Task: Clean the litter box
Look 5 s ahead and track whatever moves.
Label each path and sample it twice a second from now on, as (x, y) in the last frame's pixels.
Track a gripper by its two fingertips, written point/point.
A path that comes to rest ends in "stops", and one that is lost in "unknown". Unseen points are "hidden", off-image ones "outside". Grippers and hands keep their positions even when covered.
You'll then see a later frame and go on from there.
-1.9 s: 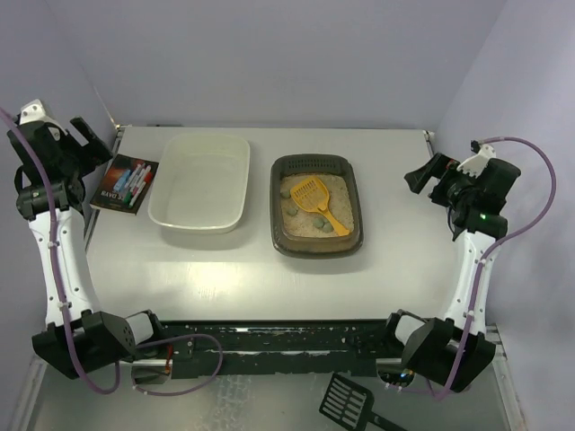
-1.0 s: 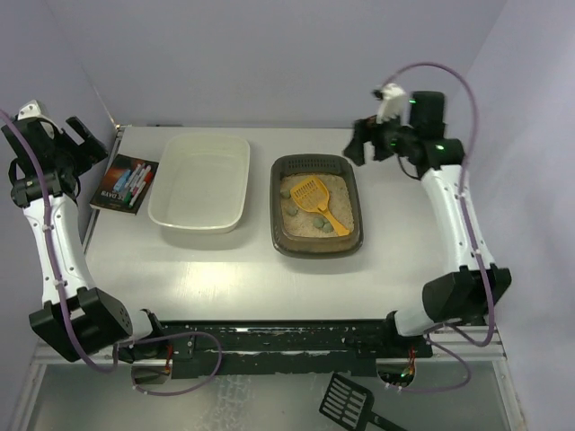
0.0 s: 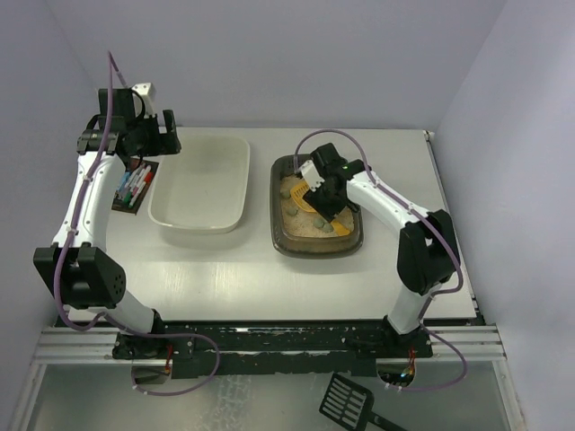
left gripper: (168, 110)/(180, 148) (168, 112)/(180, 150) (168, 112)/(180, 150) (170, 112)/(181, 151) (171, 113)/(183, 151) (179, 113)/(193, 151) (185, 114)/(200, 152) stops
right gripper: (305, 198)/(330, 221) (304, 199)/(327, 222) (305, 199)/(329, 222) (324, 215)/(331, 222) (326, 207)/(332, 213) (324, 208)/(330, 213) (323, 213)/(327, 219) (324, 218)/(329, 223) (323, 216)/(328, 221) (323, 209)/(327, 214) (325, 206)/(329, 211)

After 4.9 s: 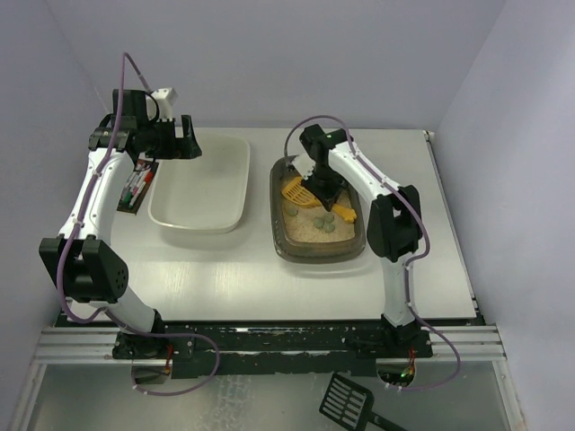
yellow litter scoop: (312, 198) (312, 199) (311, 194) (311, 182) (313, 171) (316, 167) (314, 168) (309, 172) (306, 173) (299, 173) (276, 161)
left gripper: (186, 116)/(201, 154) (187, 118)/(201, 156) (186, 115)/(204, 154) (221, 115)/(244, 154) (259, 124)/(276, 163) (269, 132)/(285, 170) (267, 132)/(288, 169) (270, 131)/(293, 168) (275, 150)/(290, 169) (277, 167)/(280, 172) (257, 158)/(259, 162)
right gripper: (325, 206)/(329, 211) (326, 207)/(330, 212) (325, 201)/(329, 207) (327, 192)/(331, 198) (330, 186)/(334, 191) (335, 186)/(340, 192) (332, 187)/(337, 193) (324, 191)/(328, 196) (321, 192)/(325, 198) (319, 189)/(322, 199) (327, 166)/(322, 195)

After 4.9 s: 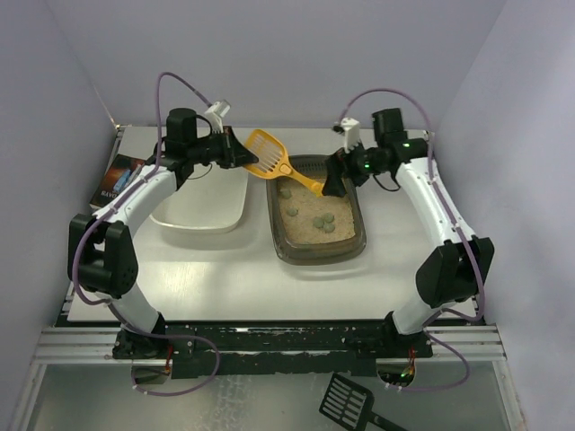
yellow litter scoop: (276, 161) (280, 165) (285, 168) (288, 170) (289, 168) (303, 174) (327, 188) (329, 197) (318, 197) (313, 199) (312, 201)
left gripper: (256, 157)/(258, 162) (262, 163)/(264, 167) (267, 165)/(269, 169) (270, 166)/(272, 171) (270, 164)/(272, 168) (232, 133)/(255, 153) (215, 123)/(248, 156) (239, 147)/(259, 182) (255, 171)/(266, 207) (262, 180)/(270, 214) (267, 179)/(273, 213)
right gripper: (327, 163)/(323, 194) (323, 186)/(316, 199) (315, 188)/(311, 196) (308, 192)/(307, 197) (309, 195)/(307, 200) (325, 197)/(322, 205) (347, 203)/(345, 213) (347, 208)/(345, 216) (336, 210)/(335, 218) (330, 216)/(328, 224) (329, 219)/(327, 228)

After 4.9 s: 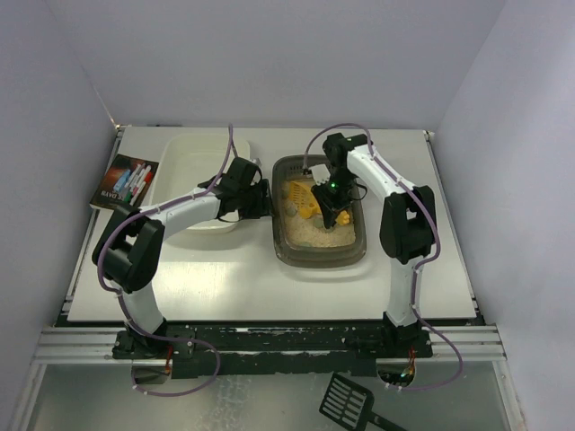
yellow litter scoop: (313, 201) (311, 202) (310, 202) (312, 197) (315, 197) (317, 197) (320, 197) (331, 201) (336, 206) (338, 206) (342, 195)
grey-green litter clump: (291, 209) (290, 208) (290, 206) (295, 199) (298, 198) (301, 198) (304, 198) (315, 200) (325, 205) (330, 205) (335, 196)
left gripper: (267, 180)/(273, 214) (266, 177)/(273, 211) (266, 174)/(273, 209) (255, 166)/(265, 199) (249, 160)/(261, 192) (244, 153)/(257, 185) (239, 147)/(253, 178) stops
right gripper: (330, 219)/(328, 228) (326, 221)/(324, 230) (322, 222)/(320, 231) (324, 216)/(322, 224) (327, 219)/(324, 227) (330, 223)/(327, 231) (333, 227)/(330, 235) (339, 234)/(335, 240) (340, 238)/(336, 244) (339, 237)/(336, 242) (343, 226)/(339, 231)

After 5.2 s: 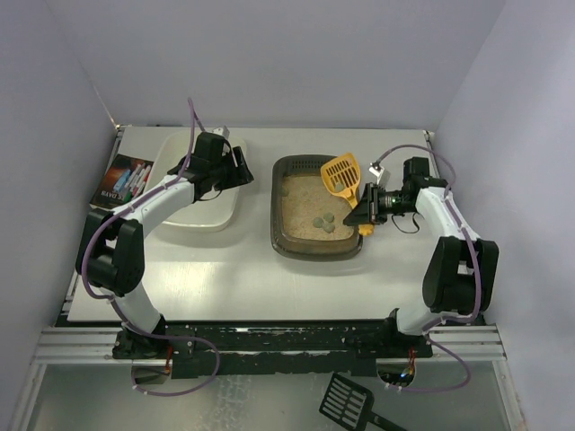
yellow litter scoop: (345, 186) (348, 187) (344, 187) (335, 195) (317, 185) (325, 191) (327, 204) (322, 185) (319, 208) (328, 207) (319, 192)
grey-green litter clump: (339, 188) (342, 189) (333, 187) (325, 190) (307, 182) (311, 189) (311, 196) (307, 181) (304, 206) (313, 201) (302, 187)
left gripper: (239, 147)/(253, 180) (239, 147)/(253, 180) (239, 147)/(253, 180) (239, 147)/(253, 180) (239, 147)/(253, 180) (239, 147)/(253, 180) (236, 146)/(251, 179) (202, 112)/(225, 144) (144, 111)/(182, 139) (140, 112)/(178, 140) (134, 110)/(173, 138)
right gripper: (347, 217)/(343, 224) (350, 219)/(347, 225) (345, 220)/(341, 227) (338, 225)/(334, 231) (323, 220)/(319, 226) (331, 225)/(328, 231) (331, 231)/(327, 237) (329, 221)/(325, 227) (329, 242)/(325, 248) (332, 237)/(329, 243) (324, 224)/(321, 230)

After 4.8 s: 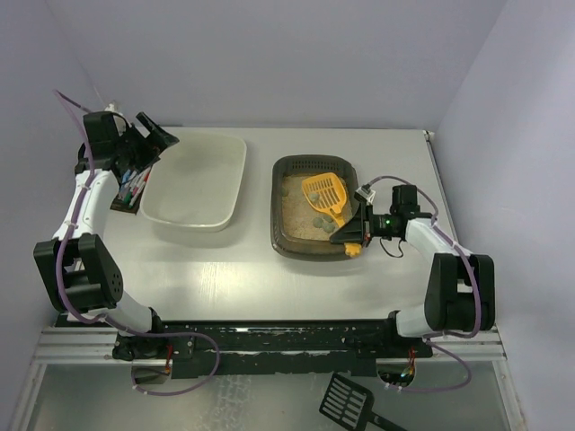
yellow litter scoop: (330, 204) (295, 168) (254, 161) (222, 180) (225, 177) (234, 142) (295, 170) (322, 194) (325, 200) (322, 197) (315, 194)
grey-green litter clump: (314, 197) (279, 167) (241, 164) hidden (212, 222) stops
left gripper: (140, 113)/(179, 141) (120, 104)/(161, 133) (101, 110)/(143, 140) (90, 122)/(133, 151) (87, 127)/(131, 157) (111, 111)/(150, 142) (192, 107)/(214, 143) (258, 132)/(266, 168) (271, 148)/(277, 184) (272, 147)/(281, 181) (267, 135)/(275, 168)
right gripper: (332, 235)/(329, 241) (307, 202)/(304, 208) (271, 190)/(268, 198) (229, 195)/(226, 202) (237, 185)/(239, 191) (247, 158)/(246, 167) (317, 193)/(316, 201) (346, 215)/(345, 224) (346, 218)/(345, 227) (341, 214)/(341, 223) (333, 213)/(332, 221)

